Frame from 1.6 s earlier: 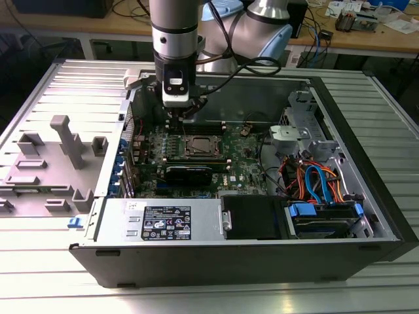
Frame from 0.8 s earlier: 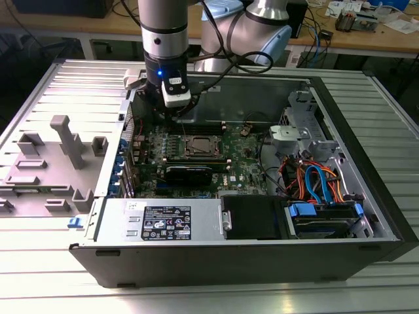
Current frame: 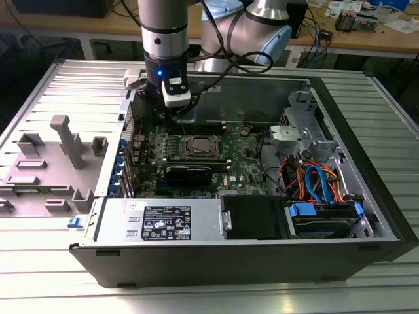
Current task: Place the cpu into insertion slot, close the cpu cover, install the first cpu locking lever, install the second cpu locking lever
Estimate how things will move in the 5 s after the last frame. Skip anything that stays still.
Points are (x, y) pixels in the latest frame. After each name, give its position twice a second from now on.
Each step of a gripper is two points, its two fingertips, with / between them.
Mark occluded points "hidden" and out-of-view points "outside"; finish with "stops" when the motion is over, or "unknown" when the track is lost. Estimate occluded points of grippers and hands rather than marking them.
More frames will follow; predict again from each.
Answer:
metal CPU locking lever: (184, 130) (184, 130) (184, 130) (184, 130) (184, 130) (184, 130) (184, 130) (184, 130) (191, 130) (198, 130) (198, 130)
gripper: (170, 127)/(170, 127) (170, 127)/(170, 127) (170, 126)/(170, 126) (172, 124)/(171, 124) (173, 123)/(173, 123) (173, 122)/(173, 122) (174, 121)/(173, 121) (178, 120)/(178, 120) (185, 120)/(185, 120) stops

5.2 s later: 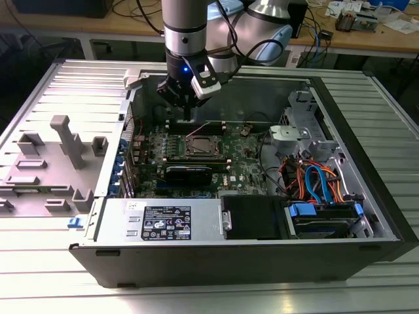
gripper: (188, 119)/(187, 119) (188, 118)/(188, 118) (188, 118)/(188, 118) (188, 119)/(188, 119) (191, 119)/(191, 119) (195, 120)/(194, 120) (195, 122)/(195, 122) (197, 123)/(197, 123) (199, 124)/(198, 124) (201, 125)/(201, 125) (204, 127)/(203, 127)

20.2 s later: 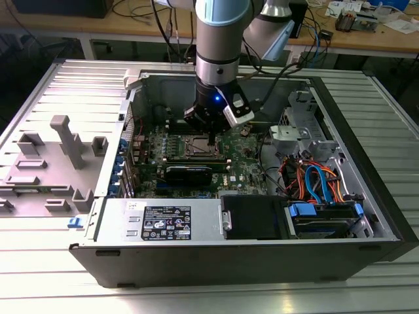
gripper: (211, 143)/(211, 143) (212, 141)/(211, 141) (212, 143)/(211, 143) (212, 147)/(212, 147) (212, 148)/(212, 148) (212, 148)/(212, 148) (212, 148)/(212, 148) (211, 148)/(211, 148) (209, 148)/(209, 148) (207, 149)/(207, 149) (202, 150)/(202, 150)

